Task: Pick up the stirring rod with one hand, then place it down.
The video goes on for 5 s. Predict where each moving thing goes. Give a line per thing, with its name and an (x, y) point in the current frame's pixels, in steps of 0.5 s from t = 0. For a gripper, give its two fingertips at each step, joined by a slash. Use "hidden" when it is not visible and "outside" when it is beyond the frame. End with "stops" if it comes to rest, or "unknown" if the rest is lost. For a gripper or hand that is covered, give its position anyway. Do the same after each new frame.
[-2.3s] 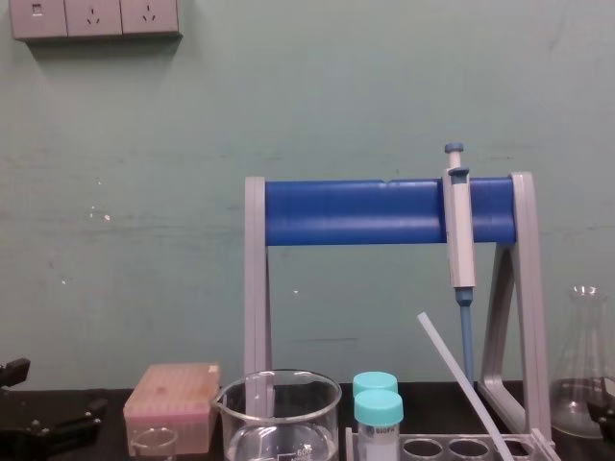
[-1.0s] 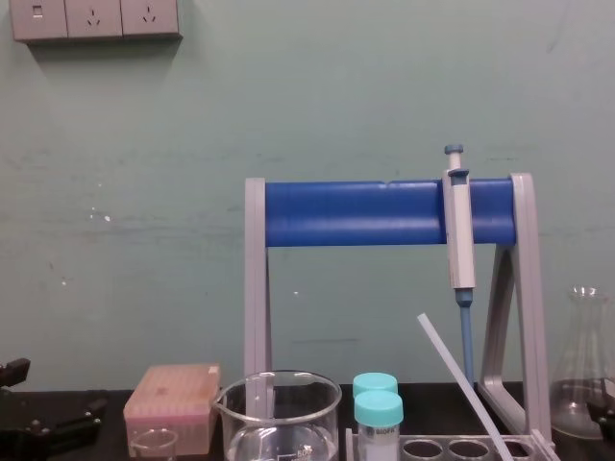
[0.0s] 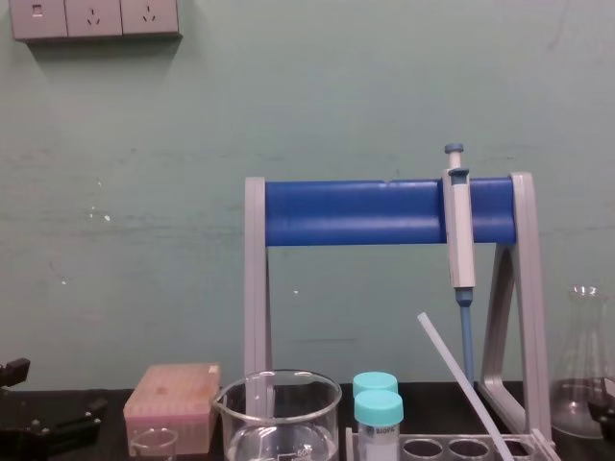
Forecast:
white translucent stirring rod: (486, 422) (486, 422) (486, 422) (486, 422) (486, 422) (487, 422) (489, 422) (498, 387) (510, 329) (523, 271) (530, 254)
right gripper: (592, 412)/(613, 373) (514, 377)/(551, 336) (436, 342)/(487, 298) (420, 349)/(470, 308) (419, 367)/(466, 330) (423, 374)/(460, 346) (437, 367)/(453, 353) (456, 323)/(466, 316) (478, 256)/(493, 249) (501, 188)/(519, 182) (514, 168)/(533, 161)

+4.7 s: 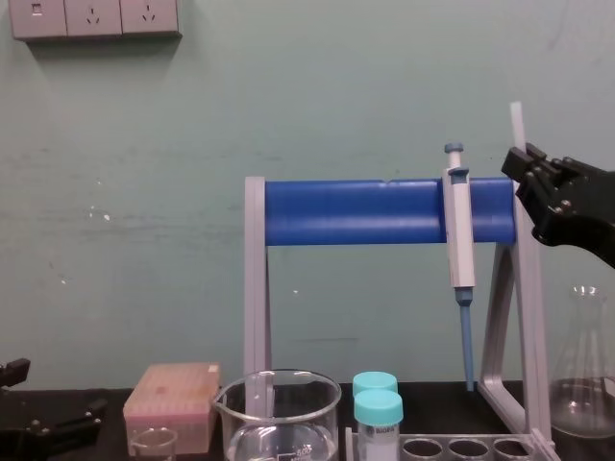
white translucent stirring rod: (528, 248) (532, 258) (531, 257) (531, 257) (531, 257) (531, 257) (531, 257) (531, 257) (531, 257) (531, 257) (527, 269)
right gripper: (510, 161)/(529, 155) (516, 173)/(535, 165) (514, 173)/(534, 165) (514, 173)/(534, 165) (514, 172)/(534, 165) (514, 172)/(533, 164) (514, 172)/(533, 164) (514, 172)/(533, 164) (514, 172)/(533, 164) (514, 172)/(533, 164) (506, 185)/(526, 178)

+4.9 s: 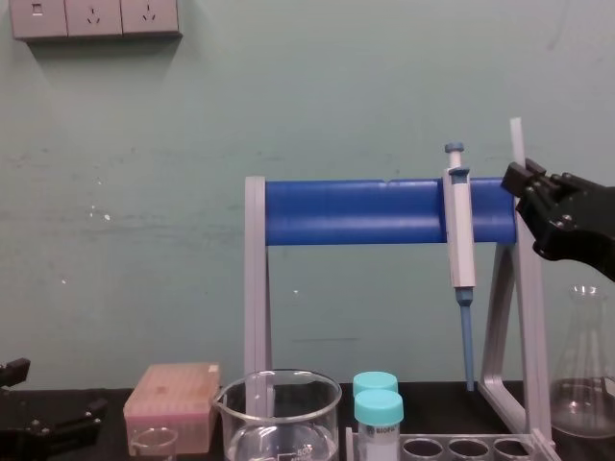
white translucent stirring rod: (529, 262) (520, 297) (500, 332) (491, 367) (486, 392) (485, 409) (485, 419) stops
right gripper: (509, 178)/(529, 170) (494, 216)/(514, 209) (472, 255)/(489, 250) (458, 297)/(474, 290) (449, 319)/(466, 311) (444, 328)/(462, 318) (437, 329)/(464, 313) (429, 316)/(475, 291) (490, 279)/(554, 256) (548, 331)/(610, 307) (559, 379)/(613, 352)

